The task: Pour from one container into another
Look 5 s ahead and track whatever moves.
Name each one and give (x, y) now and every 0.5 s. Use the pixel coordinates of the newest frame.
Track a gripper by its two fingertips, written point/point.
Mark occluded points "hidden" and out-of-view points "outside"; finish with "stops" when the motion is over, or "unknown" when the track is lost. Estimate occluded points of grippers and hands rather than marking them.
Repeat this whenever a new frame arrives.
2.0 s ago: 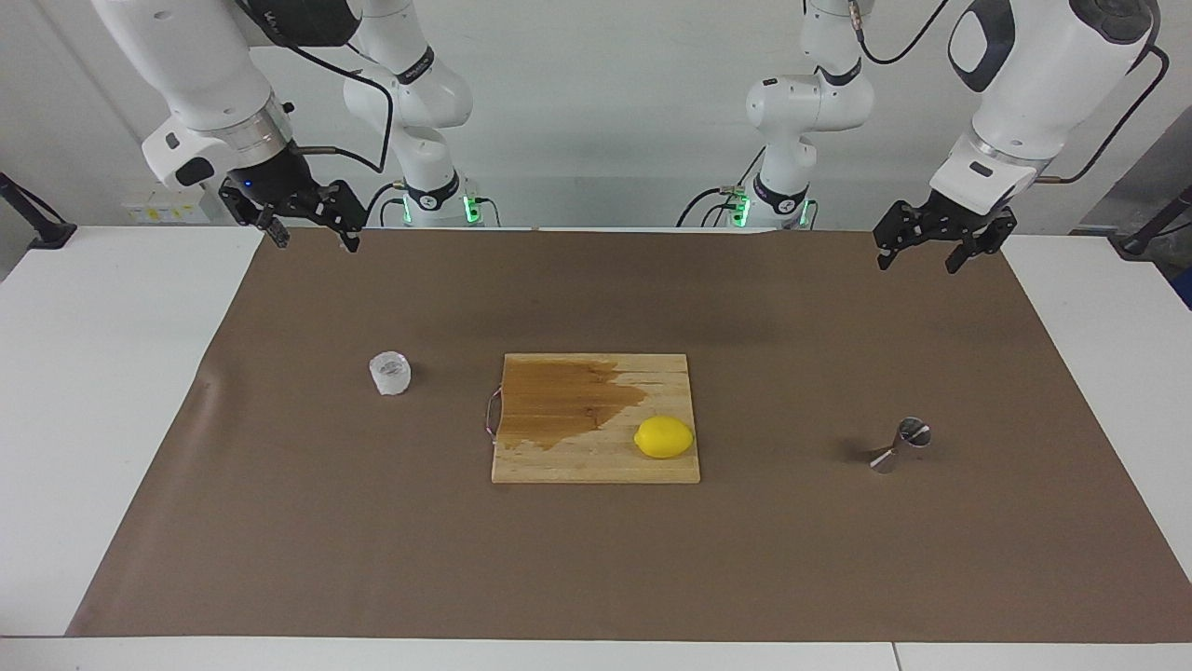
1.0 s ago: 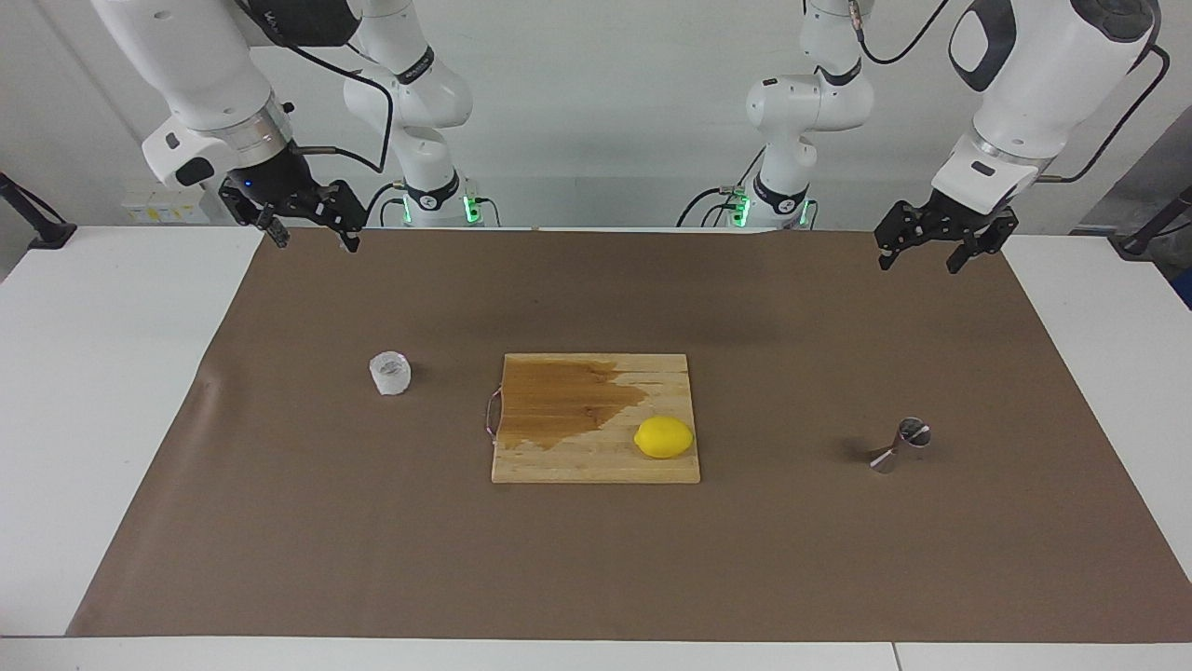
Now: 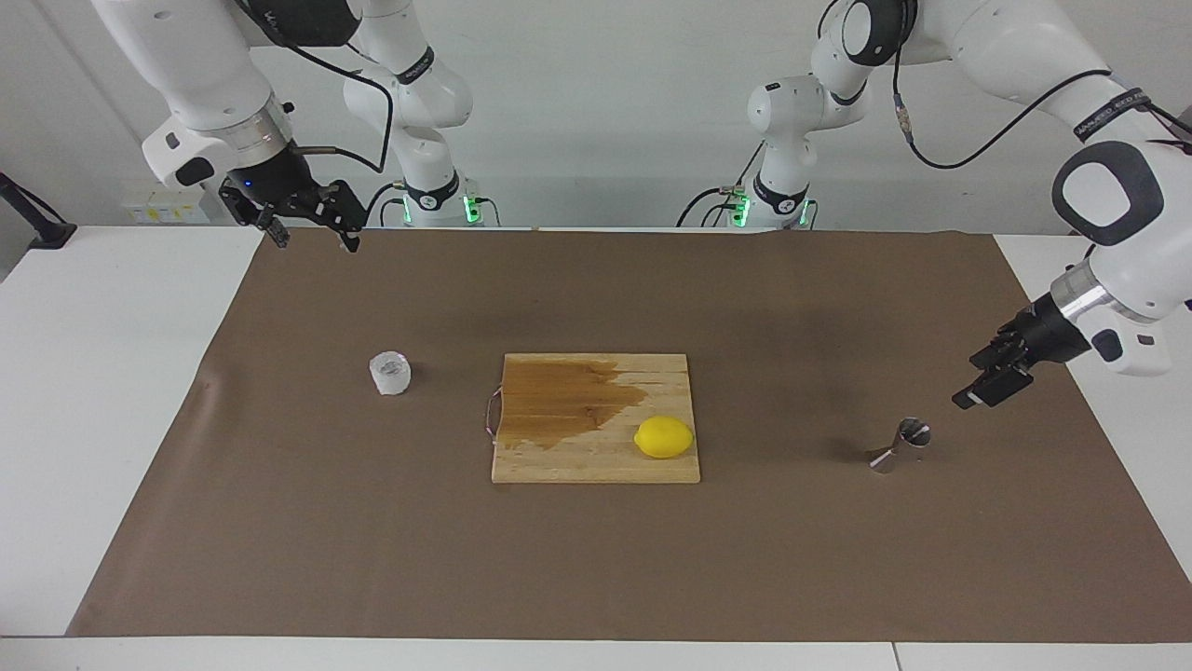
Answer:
metal jigger: (900, 444) (900, 444) (900, 444) (900, 444) (900, 444) (900, 444) (900, 444) (900, 444) (900, 444) (896, 440) (873, 431)
robot's left gripper: (969, 420)/(976, 377) (999, 467)/(975, 414) (965, 471)/(941, 421) (956, 454)/(929, 405) (962, 454)/(928, 406) (928, 458)/(896, 410) (923, 461)/(890, 415) (909, 463)/(875, 417) (907, 464)/(873, 420) (887, 452)/(879, 441) (870, 451)/(861, 440)

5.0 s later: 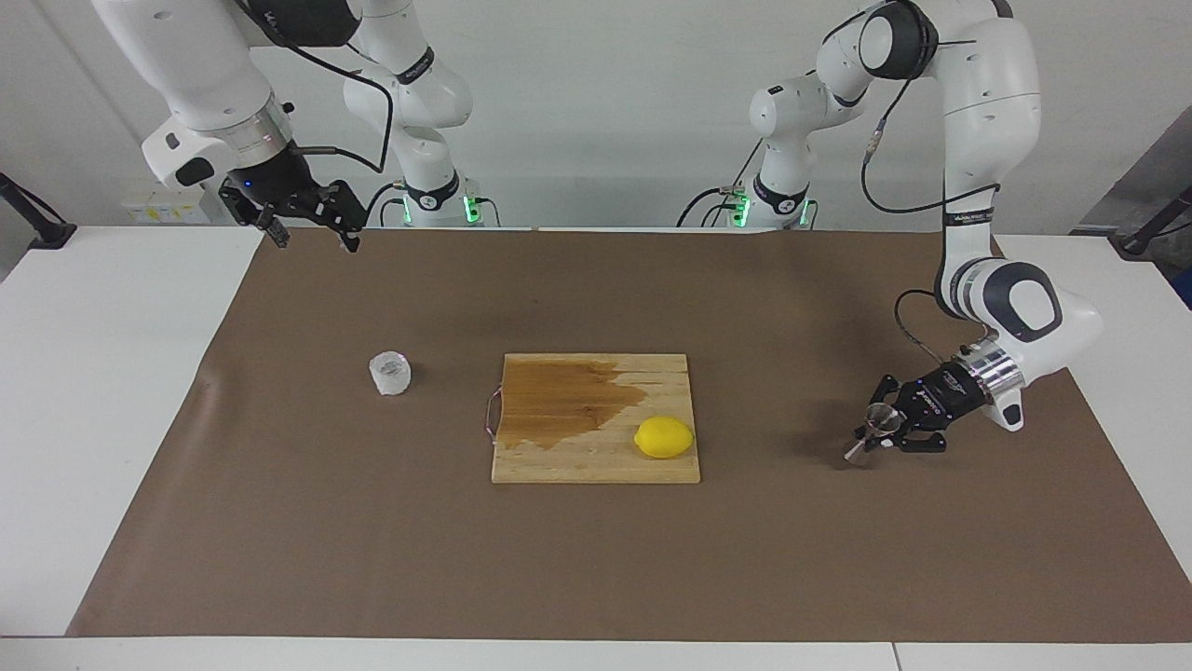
metal jigger: (872, 431) (811, 408) (683, 386) (636, 380) (600, 389) stops
robot's left gripper: (866, 450)/(858, 439) (763, 415)/(757, 402) (650, 402)/(644, 391) (605, 405)/(599, 394) (596, 407)/(590, 396) (590, 405)/(584, 395) (599, 413)/(585, 390) (626, 423)/(604, 387) (635, 393)/(621, 362) (657, 394)/(658, 369) (704, 399)/(724, 379)

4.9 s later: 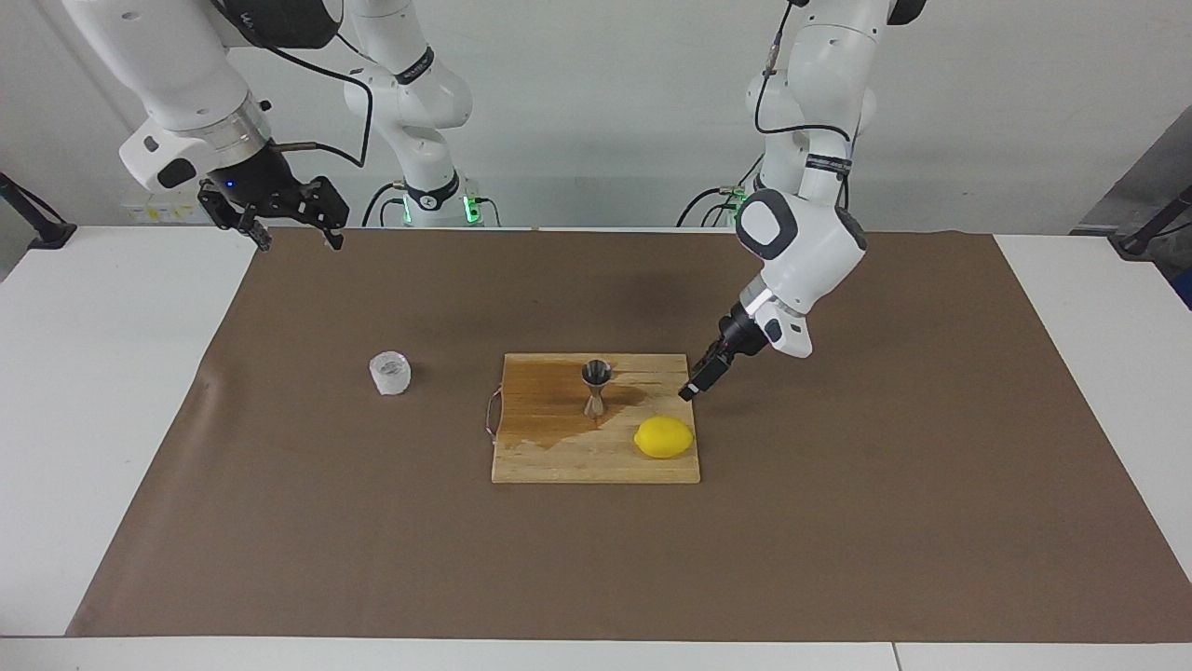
small translucent white cup: (389, 373) (389, 373) (389, 373) (389, 373) (389, 373) (389, 373) (390, 374) (393, 375) (434, 372) (477, 369) (517, 361)
robot's left gripper: (691, 399)/(707, 378) (758, 403)/(791, 389) (824, 379)/(879, 377) (872, 289)/(939, 292) (868, 276)/(935, 280) (867, 266)/(932, 270) stops
robot's right gripper: (269, 247)/(337, 242) (260, 280)/(327, 255) (265, 323)/(311, 280) (306, 365)/(332, 317) (358, 380)/(375, 335) (386, 393)/(396, 352) (399, 397)/(406, 363) (406, 393)/(410, 371) (445, 397)/(451, 373) (504, 389)/(515, 363) (541, 377)/(550, 353)

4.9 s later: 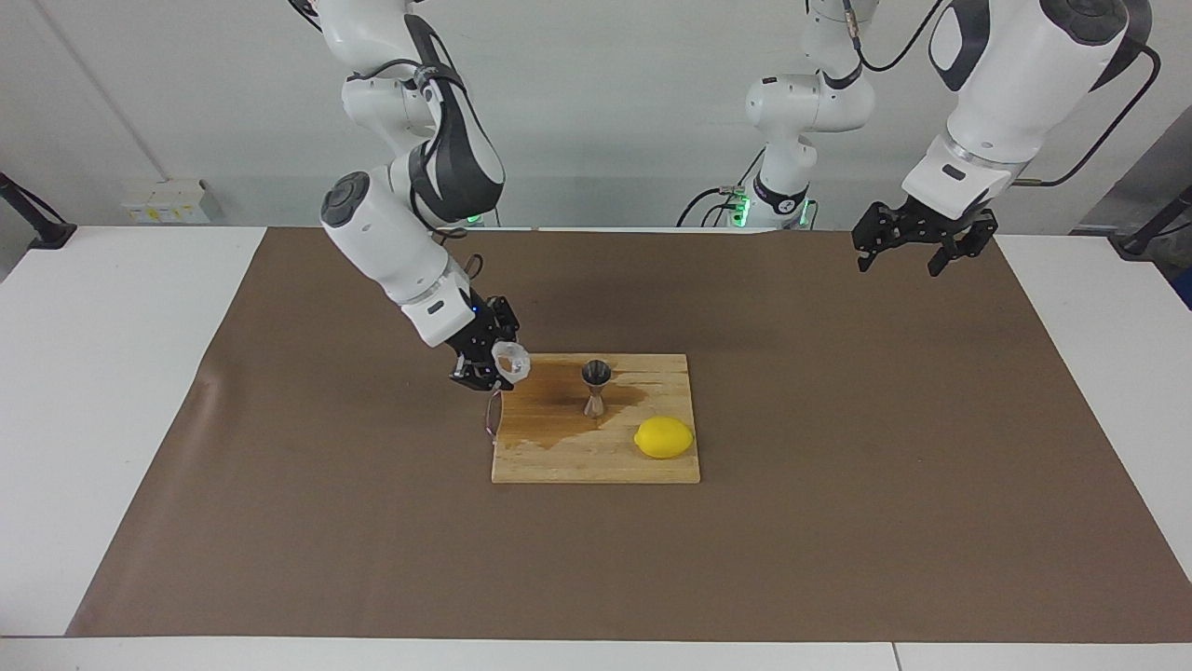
small translucent white cup: (509, 363) (544, 352) (563, 348) (563, 349) (565, 351) (570, 356) (570, 358) (569, 359) (575, 367) (574, 368) (560, 362)
robot's right gripper: (533, 379)/(544, 355) (551, 373)/(559, 350) (566, 374)/(571, 351) (563, 371)/(567, 348) (564, 371)/(567, 348) (571, 376)/(573, 353) (569, 377)/(572, 354) (569, 380)/(572, 356) (579, 389)/(582, 366) (577, 390)/(580, 366) (557, 387)/(560, 362)

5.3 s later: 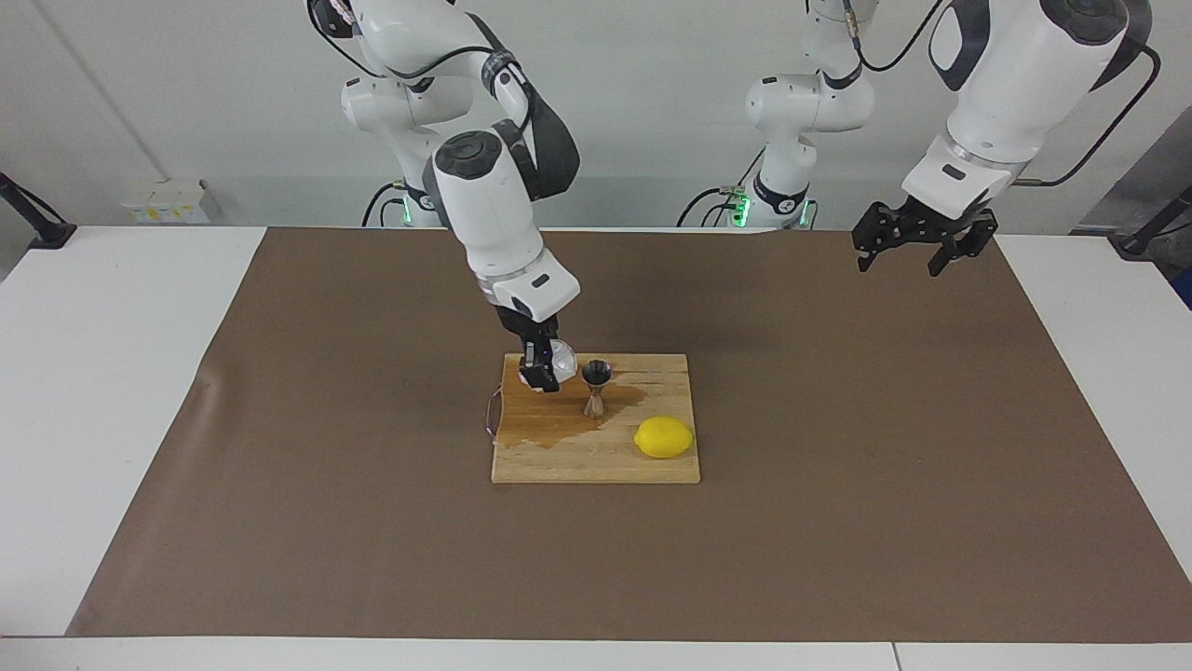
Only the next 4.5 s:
small translucent white cup: (549, 363) (503, 380) (449, 379) (394, 378) (399, 388) stops
robot's right gripper: (528, 399)/(532, 373) (477, 412)/(482, 385) (416, 406)/(423, 381) (405, 398)/(409, 376) (415, 407)/(418, 386) (391, 408)/(401, 366) (394, 381)/(412, 333) (395, 360)/(430, 319) (393, 340)/(442, 313) (342, 267)/(407, 263)

